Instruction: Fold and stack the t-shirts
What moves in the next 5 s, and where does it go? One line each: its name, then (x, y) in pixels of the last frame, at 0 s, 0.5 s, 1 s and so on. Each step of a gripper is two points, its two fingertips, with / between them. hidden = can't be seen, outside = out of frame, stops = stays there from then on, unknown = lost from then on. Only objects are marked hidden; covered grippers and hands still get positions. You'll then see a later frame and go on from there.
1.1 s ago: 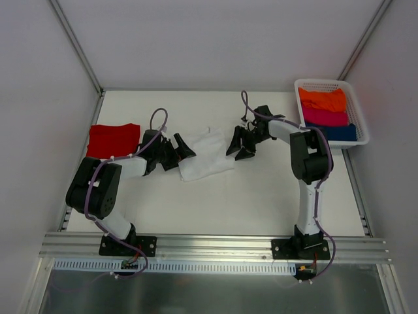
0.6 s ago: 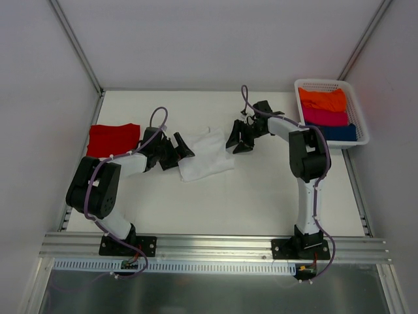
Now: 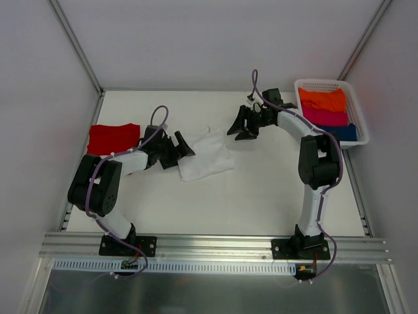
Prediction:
white t-shirt: (205, 156) (205, 156) (205, 156) (204, 156) (199, 158) (196, 159) (182, 156) (166, 156) (147, 160) (131, 161) (129, 156)
robot's left gripper: (178, 163)/(194, 153) (178, 163)/(194, 153) (178, 163)/(194, 153) (176, 165)/(192, 156) (178, 165)/(188, 160) (181, 166)/(182, 165) (171, 157)/(172, 157) (155, 151)/(156, 151) (124, 156)/(124, 156) (109, 159)/(110, 159) (107, 146)/(108, 146)
robot's right gripper: (228, 134)/(235, 139) (220, 141)/(227, 146) (223, 145)/(231, 149) (221, 150)/(229, 154) (213, 154)/(219, 157) (214, 160)/(214, 160) (201, 155)/(201, 155) (180, 150)/(181, 150) (164, 160)/(165, 160) (151, 163)/(151, 163) (152, 156)/(153, 156)

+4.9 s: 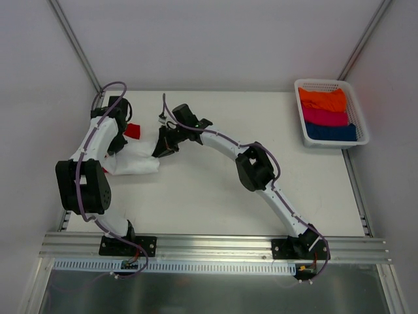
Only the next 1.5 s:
white t-shirt: (132, 158) (120, 151) (113, 159) (114, 159)
robot's left gripper: (110, 154)/(111, 154) (95, 144)/(96, 144) (83, 164)/(84, 164) (81, 154)/(102, 146)
robot's right gripper: (153, 158)/(153, 158) (151, 155)/(163, 161) (165, 153)/(177, 159) (168, 158)/(181, 163)

